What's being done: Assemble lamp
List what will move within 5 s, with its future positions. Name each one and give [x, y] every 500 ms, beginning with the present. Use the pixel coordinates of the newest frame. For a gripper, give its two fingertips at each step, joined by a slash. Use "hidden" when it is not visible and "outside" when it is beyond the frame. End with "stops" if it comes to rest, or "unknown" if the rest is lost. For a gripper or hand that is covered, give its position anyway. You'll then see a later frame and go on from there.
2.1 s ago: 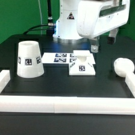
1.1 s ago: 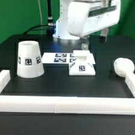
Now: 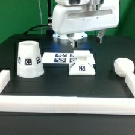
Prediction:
white lamp base: [82, 64] [82, 64] [82, 64] [82, 64] [81, 64] [83, 66] [93, 76] [108, 84] [116, 89] [120, 90] [120, 90]
gripper: [75, 47]/[95, 44] [73, 46]/[96, 45] [71, 53]/[92, 52] [71, 58]/[91, 57] [73, 58]/[89, 57] [74, 59]/[90, 58] [85, 69]/[103, 67] [99, 76]/[119, 75] [110, 83]/[132, 82] [107, 84]/outside [103, 76]/[131, 74]

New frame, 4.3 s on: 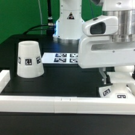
white light bulb: [124, 67] [124, 67] [124, 67] [124, 67] [124, 67] [124, 67] [124, 67] [124, 67] [124, 67] [125, 67] [125, 63]
gripper: [110, 83]/[132, 82] [107, 84]/outside [101, 62]/[127, 60] [113, 51]/outside [113, 51]/outside [114, 53]/outside [114, 57]/outside [116, 61]/outside [115, 67]/outside [115, 70]/[134, 70] [115, 68]/[134, 68]

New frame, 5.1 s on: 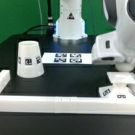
white light bulb: [124, 62] [123, 51] [121, 41] [124, 32] [122, 33] [121, 33] [123, 42] [127, 52] [124, 55] [123, 56] [123, 57]
gripper: [115, 65]/[134, 64] [111, 47]/[132, 44] [110, 47]/[131, 44] [115, 32]/outside [113, 35]/outside [109, 32]/[134, 29] [111, 43]/outside [116, 52]/outside [113, 55]/outside [110, 56]/outside [110, 52]/outside

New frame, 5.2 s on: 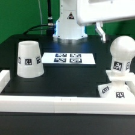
white lamp base: [119, 88] [119, 88] [119, 88] [119, 88] [119, 88] [119, 88] [120, 89] [121, 90] stops
gripper: [109, 41]/outside [109, 41]/outside [110, 41]/outside [113, 45]/outside [111, 51]/[134, 47] [113, 51]/[132, 48] [111, 50]/outside [110, 49]/outside [114, 49]/[134, 52] [112, 48]/outside [110, 50]/outside

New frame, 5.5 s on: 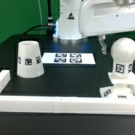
gripper: [110, 53]/outside [112, 55]/[133, 49] [121, 56]/[128, 50] [132, 59]/[125, 52] [132, 59]/[123, 53] [128, 59]/[125, 53] [124, 58]/[132, 53] [118, 58]/[134, 54] [112, 57]/outside [109, 56]/outside [111, 56]/[134, 59]

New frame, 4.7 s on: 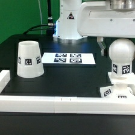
gripper: [109, 56]/outside [112, 56]/[133, 60] [111, 55]/[134, 60] [108, 57]/outside [110, 58]/outside [114, 60]/outside [118, 62]/[132, 54] [125, 63]/[125, 54] [134, 64]/[119, 55] [133, 63]/[117, 56] [129, 63]/[119, 56]

